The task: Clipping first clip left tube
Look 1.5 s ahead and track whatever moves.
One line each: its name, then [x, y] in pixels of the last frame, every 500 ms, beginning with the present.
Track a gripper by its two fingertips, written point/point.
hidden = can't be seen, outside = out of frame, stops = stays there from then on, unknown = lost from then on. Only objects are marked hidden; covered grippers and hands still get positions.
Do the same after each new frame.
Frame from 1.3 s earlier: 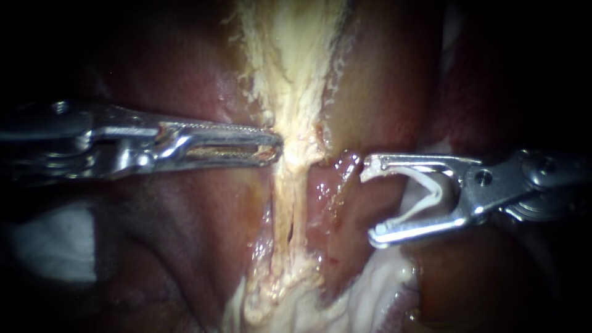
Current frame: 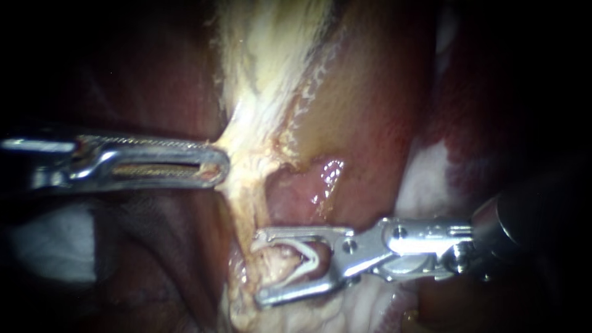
white surgical clip: [290, 265] [286, 263] [276, 276] [253, 282]
right gripper: [256, 236]/[258, 302] [253, 233]/[253, 297] [241, 248]/[242, 311] [213, 256]/[222, 318]

